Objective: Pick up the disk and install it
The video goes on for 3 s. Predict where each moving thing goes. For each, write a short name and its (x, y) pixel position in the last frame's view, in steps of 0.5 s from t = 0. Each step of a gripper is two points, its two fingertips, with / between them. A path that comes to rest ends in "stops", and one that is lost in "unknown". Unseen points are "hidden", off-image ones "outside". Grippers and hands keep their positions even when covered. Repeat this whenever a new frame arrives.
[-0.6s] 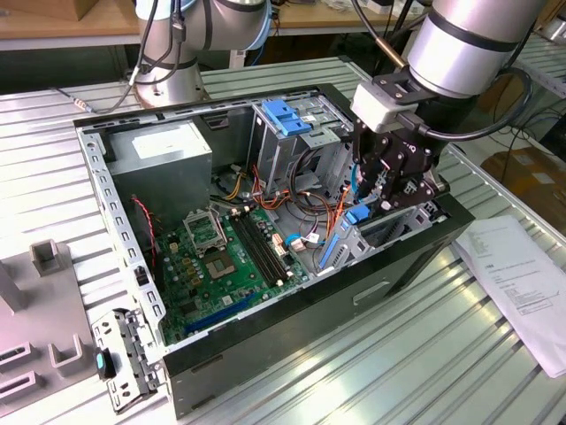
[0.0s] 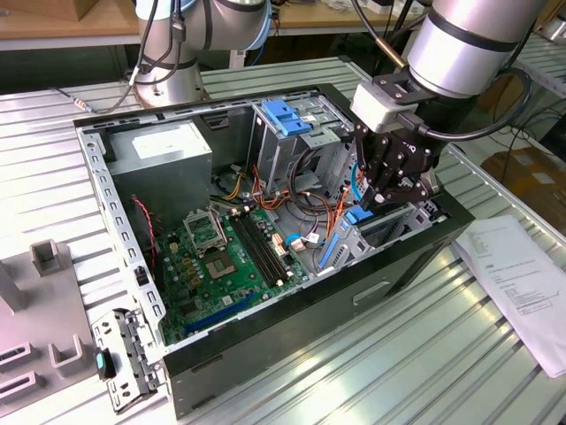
gripper: (370, 203)/(371, 203) (370, 203)/(371, 203) (370, 203)/(371, 204) (370, 203)/(371, 204) (373, 202)/(374, 202) (380, 199)/(380, 200) (381, 199)/(382, 199)

